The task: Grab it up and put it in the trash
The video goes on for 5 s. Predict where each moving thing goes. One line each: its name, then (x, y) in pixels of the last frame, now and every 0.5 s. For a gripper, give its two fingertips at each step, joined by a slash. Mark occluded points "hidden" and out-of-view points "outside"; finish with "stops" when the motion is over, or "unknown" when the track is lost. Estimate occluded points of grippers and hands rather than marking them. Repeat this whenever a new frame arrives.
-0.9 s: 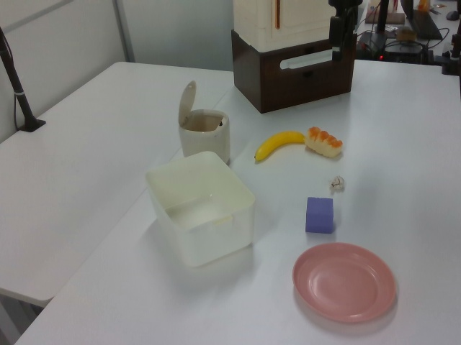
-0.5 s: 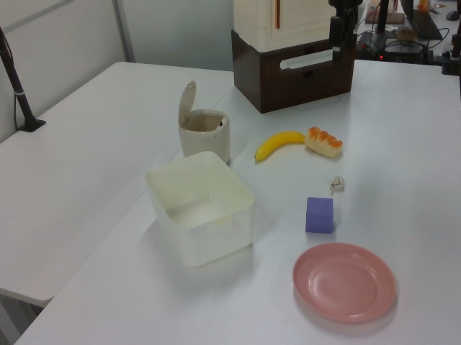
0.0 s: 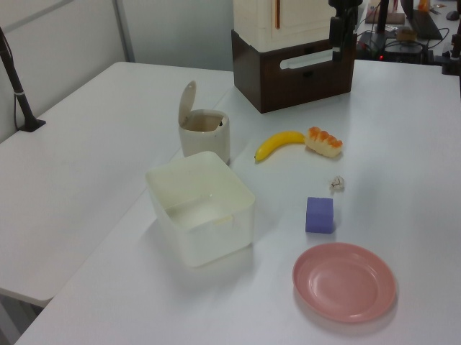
crumpled white paper ball: (337, 184) (337, 184) (337, 184) (337, 184) (337, 184) (337, 184) (337, 185) (313, 161) (253, 112) (220, 95) hidden
gripper: (347, 47)/(337, 61) (346, 48)/(336, 61) (344, 62)/(336, 76) (349, 99)/(344, 116) (340, 138)/(337, 156) (334, 167)/(333, 185) (334, 180)/(335, 192) (312, 162)/(312, 166) (245, 105)/(243, 108) (217, 90)/(215, 93) (214, 89)/(202, 101)

